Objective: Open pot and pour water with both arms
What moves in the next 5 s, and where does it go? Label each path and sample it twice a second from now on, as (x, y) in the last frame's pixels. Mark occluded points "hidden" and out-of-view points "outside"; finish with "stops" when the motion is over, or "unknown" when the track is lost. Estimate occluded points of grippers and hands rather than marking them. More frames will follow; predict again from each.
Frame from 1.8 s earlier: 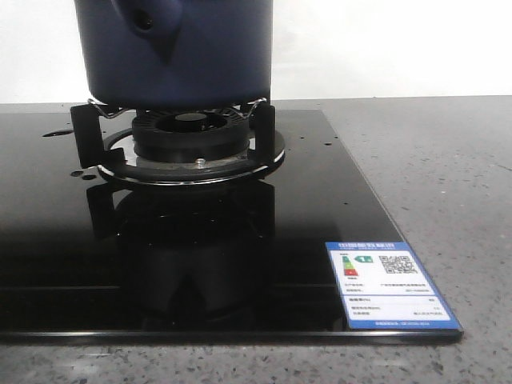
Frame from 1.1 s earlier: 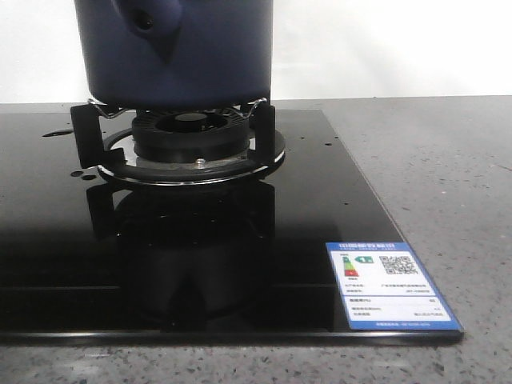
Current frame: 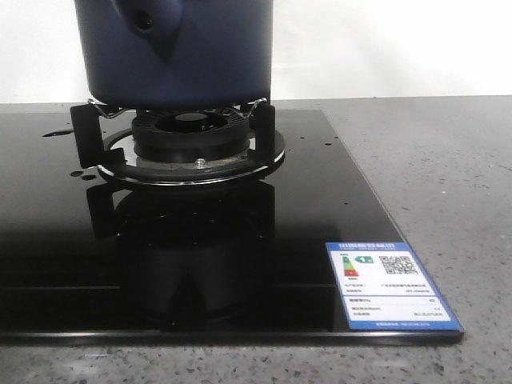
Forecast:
light blue bowl: hidden hidden (459, 74) (457, 92) (454, 111) (453, 122) stops

